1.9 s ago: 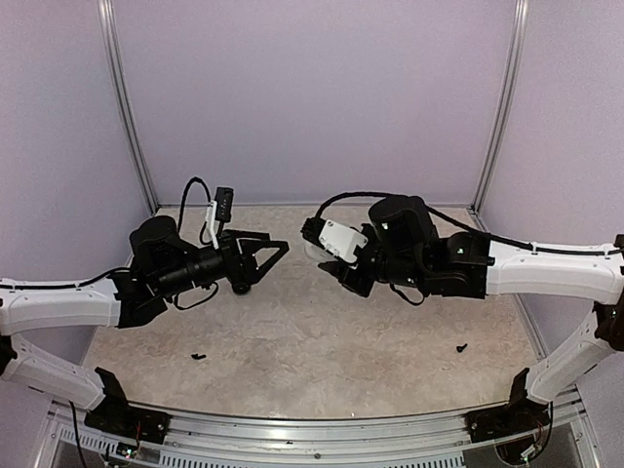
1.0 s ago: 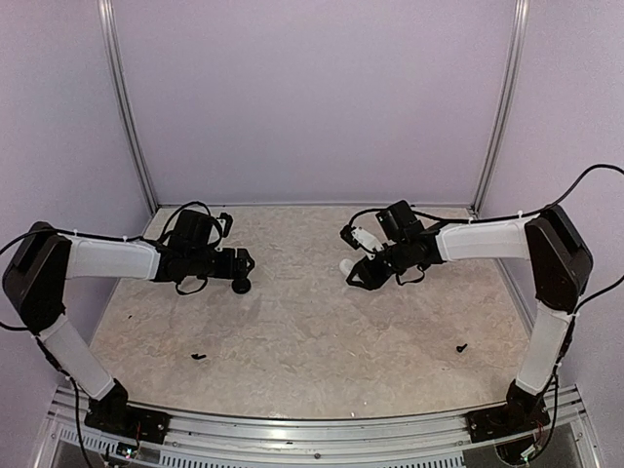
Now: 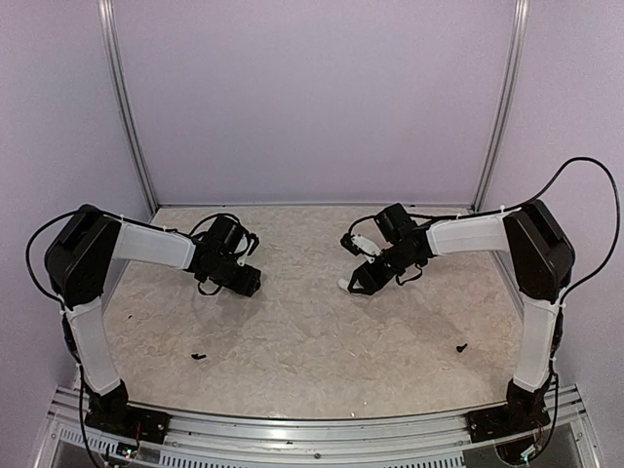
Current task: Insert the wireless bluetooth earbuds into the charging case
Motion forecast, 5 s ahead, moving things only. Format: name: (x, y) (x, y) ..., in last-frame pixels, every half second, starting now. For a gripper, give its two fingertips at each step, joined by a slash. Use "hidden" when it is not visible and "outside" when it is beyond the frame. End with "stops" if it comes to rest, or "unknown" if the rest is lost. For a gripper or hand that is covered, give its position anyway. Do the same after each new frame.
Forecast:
round black charging case: hidden hidden hidden (287, 289) (303, 324) (304, 335) (305, 339) (306, 341) (308, 328) (327, 261) (330, 239)
robot's left gripper: (237, 279)/(258, 287) (239, 281)/(257, 288) (259, 290)/(273, 297) (288, 280)/(297, 286) (312, 318)/(311, 322) (315, 331)/(311, 335) (317, 335)/(312, 338) (318, 338)/(313, 341) (306, 298)/(301, 306) (234, 228)/(241, 232) (254, 234)/(259, 244)
robot's right gripper: (351, 289)/(362, 280) (353, 276)/(374, 258) (367, 226)/(394, 202) (346, 263)/(358, 224) (319, 323)/(316, 288) (316, 347)/(309, 319) (317, 346)/(312, 325) (315, 346)/(312, 334) (318, 338)/(316, 326) (333, 271)/(336, 261) (342, 243)/(346, 235)

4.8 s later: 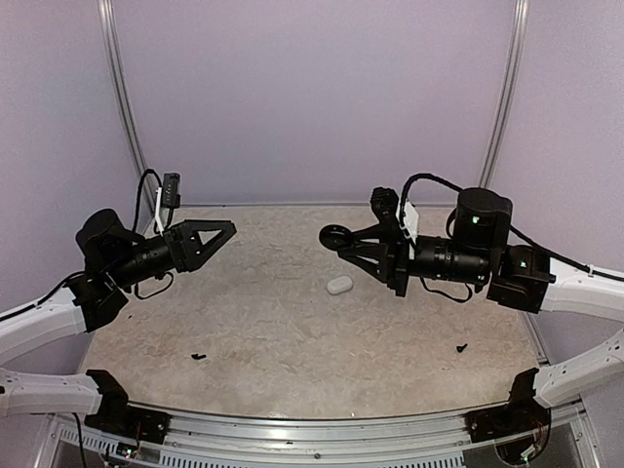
round black charging case: (335, 237) (325, 242) (315, 250) (307, 258) (313, 257) (315, 255) (317, 246) (318, 232) (318, 242) (326, 238) (330, 237)
robot's left gripper: (230, 225)/(233, 228) (271, 237)/(281, 243) (264, 225)/(278, 245) (280, 234)/(289, 257) (286, 237)/(294, 257) (291, 240)/(298, 258) (291, 238)/(300, 258) (282, 231)/(297, 236) (295, 243)/(305, 238) (308, 250)/(314, 241) (314, 248)/(318, 237)
robot's right gripper: (341, 250)/(344, 240) (335, 246)/(340, 237) (317, 256)/(322, 247) (315, 270)/(316, 262) (323, 264)/(323, 258) (326, 264)/(324, 259) (323, 255)/(323, 251) (322, 246)/(328, 237) (330, 257)/(334, 249) (337, 246)/(340, 237) (338, 245)/(341, 237)

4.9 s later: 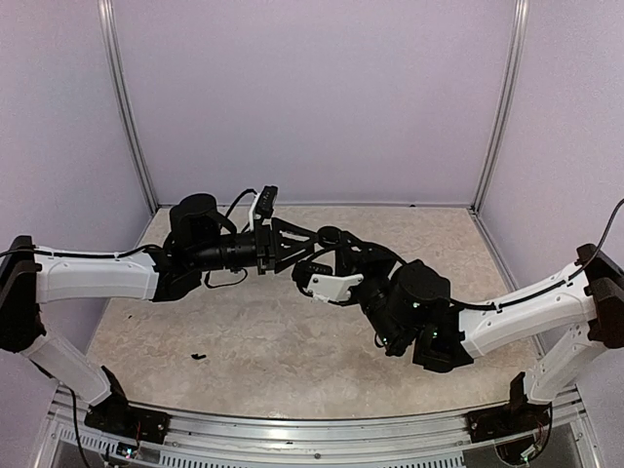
round black charging case: (330, 237) (330, 236) (330, 240) (323, 241) (308, 242) (315, 279) (316, 289) (318, 293) (322, 279) (332, 242) (332, 229)
robot's left gripper: (313, 248)/(317, 238) (321, 240)/(324, 229) (328, 241)/(329, 234) (322, 237)/(323, 232) (307, 236)/(311, 236) (317, 281)/(321, 288) (318, 284)/(321, 292) (321, 288)/(323, 297) (309, 266)/(316, 289) (289, 224)/(297, 247) (310, 222)/(316, 241)
robot's right gripper: (338, 244)/(342, 236) (338, 243)/(341, 235) (337, 246)/(340, 238) (332, 269)/(344, 234) (348, 276)/(368, 227) (339, 303)/(341, 272) (333, 308)/(332, 285) (328, 303)/(327, 292) (332, 286)/(331, 278) (341, 252)/(340, 244) (340, 239)/(338, 232)

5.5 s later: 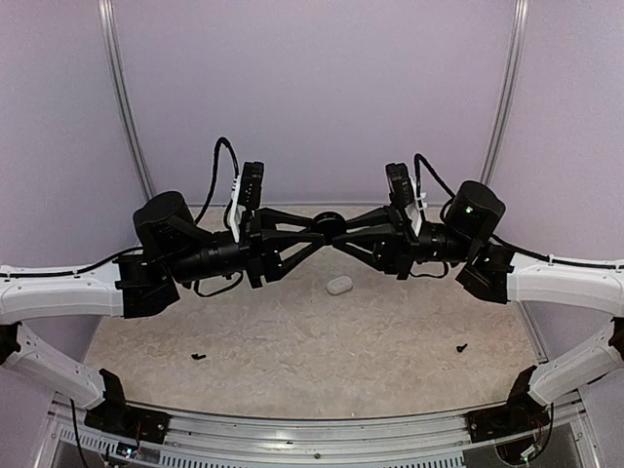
round black charging case: (329, 228) (325, 233) (322, 241) (319, 254) (316, 263) (315, 266) (315, 261) (323, 238) (319, 216) (315, 222) (312, 226)
robot's left gripper: (318, 225)/(323, 239) (322, 225)/(324, 232) (316, 233)/(318, 241) (315, 247)/(317, 255) (315, 256)/(317, 265) (314, 260)/(316, 268) (290, 219)/(297, 236) (272, 228)/(281, 249) (298, 228)/(302, 248) (309, 225)/(312, 239) (308, 229)/(310, 239)
robot's right gripper: (336, 239)/(334, 232) (335, 246)/(333, 232) (336, 259)/(334, 236) (332, 263)/(331, 247) (327, 268)/(326, 253) (322, 274)/(321, 266) (321, 273)/(320, 264) (331, 243)/(330, 235) (326, 228)/(325, 219) (321, 235)/(319, 226) (321, 243)/(317, 225)

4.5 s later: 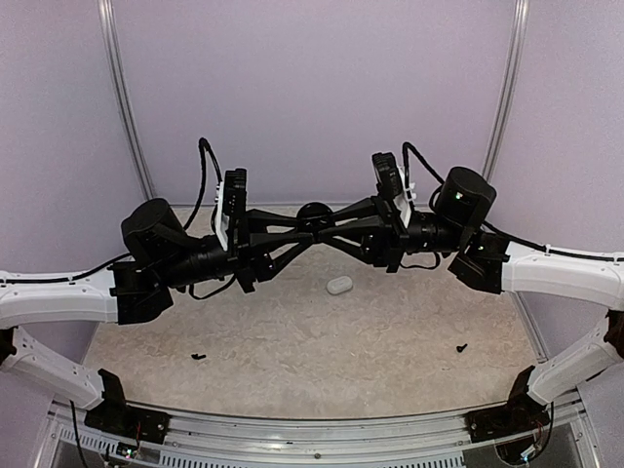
round black charging case: (315, 222) (312, 226) (310, 230) (308, 232) (306, 231) (305, 231) (305, 232) (306, 236) (306, 239) (308, 243) (278, 208)
robot's left gripper: (309, 225)/(312, 238) (307, 229)/(309, 239) (304, 236)/(306, 246) (302, 235)/(304, 245) (300, 234)/(303, 246) (304, 236)/(307, 252) (305, 229)/(308, 242) (305, 234)/(307, 244) (305, 243)/(307, 253) (307, 250)/(309, 261) (282, 218)/(286, 224)
robot's right gripper: (321, 235)/(319, 226) (321, 245)/(317, 225) (321, 239)/(317, 221) (320, 247)/(316, 230) (319, 246)/(317, 237) (318, 241)/(316, 233) (317, 239)/(315, 231) (320, 248)/(314, 223) (317, 236)/(315, 213) (316, 226)/(317, 205) (336, 209)/(341, 185)

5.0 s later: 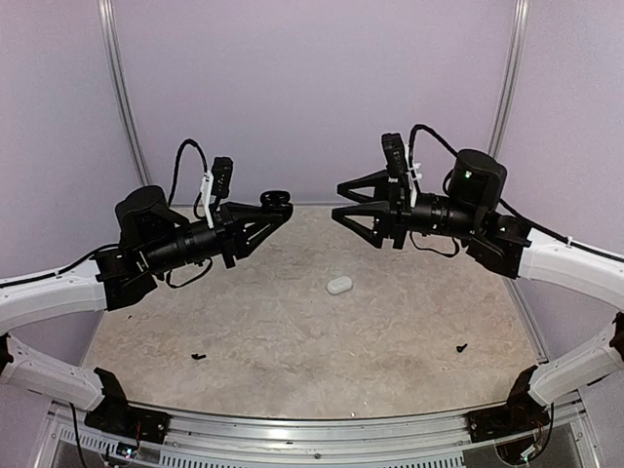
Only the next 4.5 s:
round black charging case: (276, 206) (228, 179) (220, 177) (216, 178) (218, 181) (219, 182) (222, 183) stops
black earbud: (198, 357) (198, 357) (198, 357) (198, 357) hidden hidden hidden hidden hidden (321, 334)
robot's left gripper: (276, 213)/(280, 218) (228, 186)/(233, 188) (219, 185)/(224, 186) (217, 188)/(223, 189) (219, 190)/(224, 191) (219, 190)/(224, 191) (222, 191)/(227, 192) stops
robot's right gripper: (334, 213)/(339, 190) (273, 291)/(277, 275) (208, 331)/(211, 316) (195, 360)/(197, 346) (197, 362)/(198, 350) (206, 357)/(206, 354) (297, 325)/(299, 323) (323, 326)/(333, 323) (316, 343)/(327, 339) (330, 334)/(338, 331)

